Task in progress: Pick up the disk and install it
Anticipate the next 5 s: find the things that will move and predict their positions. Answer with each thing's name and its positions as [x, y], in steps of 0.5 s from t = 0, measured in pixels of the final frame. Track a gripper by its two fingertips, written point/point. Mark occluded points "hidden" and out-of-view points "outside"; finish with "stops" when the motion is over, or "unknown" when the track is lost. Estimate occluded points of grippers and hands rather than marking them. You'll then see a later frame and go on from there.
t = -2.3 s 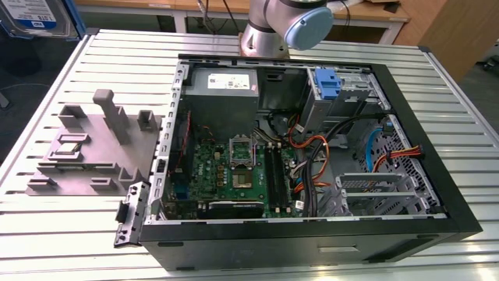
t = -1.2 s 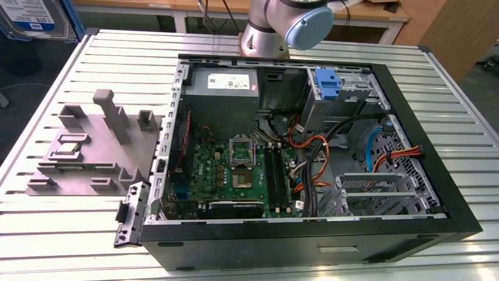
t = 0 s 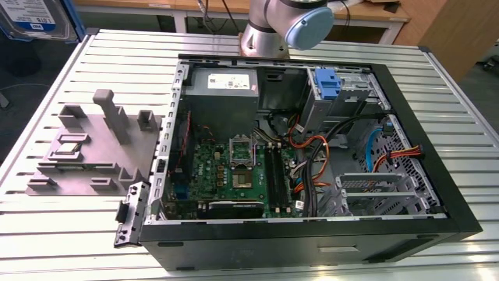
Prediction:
hard disk in blue caddy: [34, 5] [35, 5] [35, 5] [36, 6] [37, 7] [39, 8] [42, 8] stops

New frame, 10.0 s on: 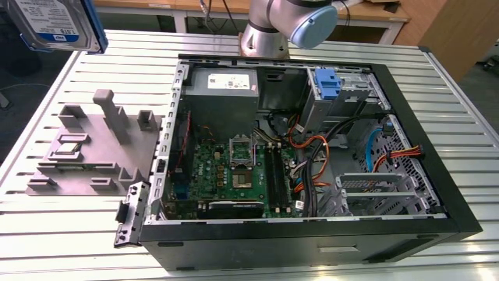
hard disk in blue caddy: [53, 14] [53, 14] [55, 15] [59, 16] [62, 17] [65, 17] [68, 18] stops

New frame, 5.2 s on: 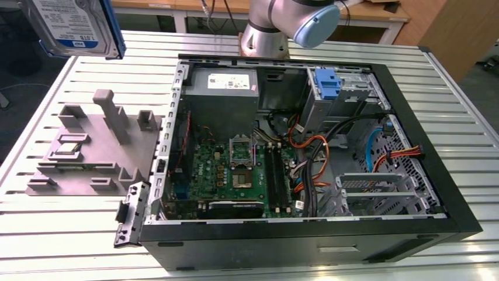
hard disk in blue caddy: [72, 19] [76, 19] [78, 20] [80, 21] [88, 22] [96, 24] [103, 25] [107, 27] [111, 28] [115, 30] [119, 31]
gripper: outside outside outside outside outside outside outside outside outside/[69, 2] outside/[74, 2] outside/[75, 2]

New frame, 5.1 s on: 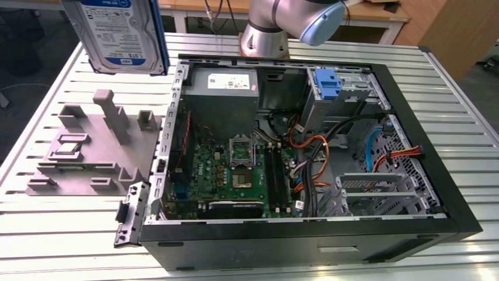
hard disk in blue caddy: [119, 31] [122, 32] [125, 32] [128, 32] [130, 33] [132, 33] [133, 34] [135, 34] [135, 34] [138, 35] [138, 39]
gripper: outside/[75, 2] outside/[78, 3] outside/[82, 3] outside/[87, 3] outside/[93, 3] outside/[94, 5] outside/[93, 6] outside/[94, 7] outside/[94, 7] outside/[99, 7] outside/[98, 12]

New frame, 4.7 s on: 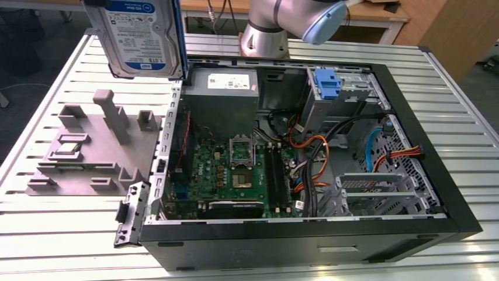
hard disk in blue caddy: [139, 35] [138, 40] [137, 41] [137, 41] [138, 41] [139, 44] [139, 48] [139, 48] [140, 48] [143, 48] [146, 48]
gripper: outside/[100, 8] [104, 2]/[97, 14] [104, 3]/[97, 15] [104, 3]/[97, 15] [104, 3]/[97, 15] [107, 5]/[100, 18] [105, 10]/[98, 22] [105, 10]/[98, 23] [106, 10]/[99, 23] [110, 10]/[103, 23] [114, 10]/[107, 23]

